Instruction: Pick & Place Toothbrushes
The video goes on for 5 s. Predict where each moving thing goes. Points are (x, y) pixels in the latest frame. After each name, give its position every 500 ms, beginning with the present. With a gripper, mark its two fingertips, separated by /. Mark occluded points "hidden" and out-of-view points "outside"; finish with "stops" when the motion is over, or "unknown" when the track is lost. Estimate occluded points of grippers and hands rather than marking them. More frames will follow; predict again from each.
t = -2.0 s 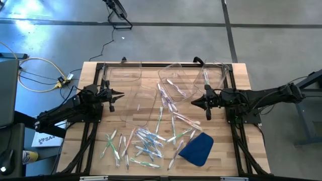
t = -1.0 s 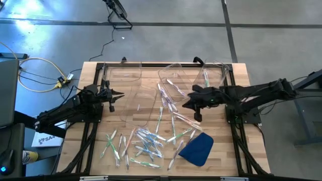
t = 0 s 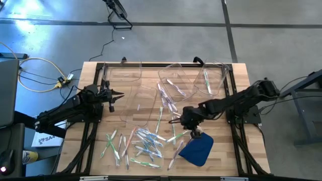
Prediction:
green and white toothbrush: (180, 135) (180, 135) (180, 135) (180, 135) (180, 135) (180, 135) (179, 130) (178, 128) (175, 117) (178, 101) (186, 88)
robot's right gripper: (184, 129)/(184, 129) (183, 130)/(183, 126) (187, 130)/(186, 125) (187, 132)/(186, 127) (189, 133)/(188, 128) (190, 132)/(189, 129) (189, 131)/(189, 130) (186, 127)/(186, 127) (185, 118)/(185, 118) (187, 102)/(187, 101) (191, 85)/(191, 85)

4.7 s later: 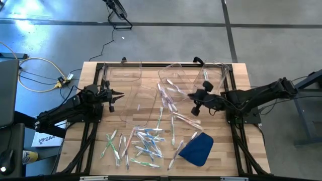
green and white toothbrush: (180, 93) (190, 85) (199, 77) (209, 69) (210, 74) (211, 79) (212, 82) stops
robot's right gripper: (188, 94)/(188, 94) (198, 79)/(198, 79) (216, 77)/(216, 77) (215, 80)/(215, 80) (215, 84)/(216, 84) (216, 83)/(217, 83) (214, 82)/(217, 82) (208, 78)/(208, 78) (194, 93)/(194, 93) (194, 95)/(194, 95) (194, 92)/(194, 92)

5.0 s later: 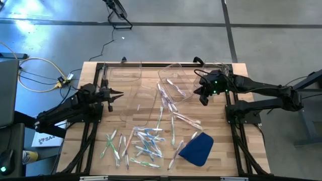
robot's left gripper: (123, 93)/(124, 95) (123, 94)/(123, 96) (123, 95)/(123, 95) (126, 96)/(126, 96) (126, 87)/(126, 87) (134, 96)/(134, 96) (134, 105)/(134, 105) (134, 106)/(134, 106) (135, 107)/(135, 107) stops
robot's right gripper: (194, 92)/(194, 92) (191, 87)/(191, 87) (187, 98)/(187, 98) (182, 105)/(182, 105) (179, 104)/(179, 104) (179, 104)/(179, 104) (180, 109)/(180, 109) (177, 117)/(177, 117) (169, 130)/(169, 130) (172, 146)/(172, 146) (174, 152)/(173, 149)

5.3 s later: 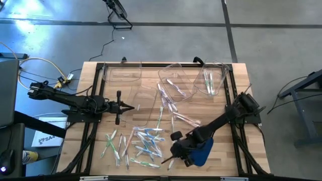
purple and white toothbrush: (176, 155) (176, 155) (174, 154) (173, 151) (170, 142) (168, 124) (170, 104) (172, 89) (174, 88) (177, 87) (178, 87)
robot's right gripper: (177, 156)/(175, 152) (176, 157)/(174, 153) (176, 155)/(174, 151) (175, 152)/(174, 151) (173, 144)/(173, 144) (170, 122)/(170, 121) (170, 105)/(170, 105) (172, 85)/(172, 85) (175, 79)/(175, 79) (175, 81)/(175, 81) (176, 84)/(176, 84)

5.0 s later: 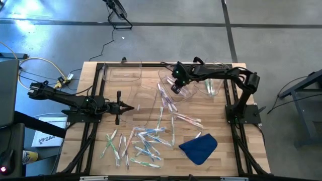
robot's right gripper: (176, 84)/(176, 84) (175, 84)/(175, 84) (175, 80)/(175, 80) (181, 99)/(181, 99) (185, 108)/(185, 108) (184, 114)/(185, 114) (180, 114)/(180, 114) (188, 113)/(188, 113) (194, 116)/(194, 116) (198, 120)/(200, 116) (195, 121)/(196, 117)

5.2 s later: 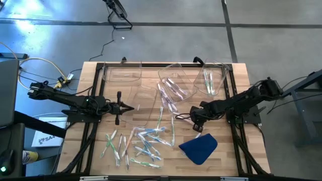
pink and white toothbrush: (187, 117) (187, 117) (187, 115) (186, 113) (186, 110) (181, 106) (174, 101) (168, 98) stops
robot's left gripper: (134, 109)/(134, 109) (134, 109)/(134, 109) (134, 109)/(134, 109) (134, 109)/(134, 109) (135, 108)/(135, 108) (133, 103)/(133, 103) (132, 93)/(133, 97) (133, 86)/(134, 92) (147, 88)/(146, 94) (160, 92)/(159, 99) (163, 95)/(162, 102)
robot's right gripper: (195, 121)/(196, 117) (196, 120)/(198, 117) (196, 119)/(197, 118) (196, 119)/(196, 119) (195, 116)/(195, 116) (185, 110)/(185, 110) (177, 103)/(177, 103) (169, 99)/(169, 99) stops

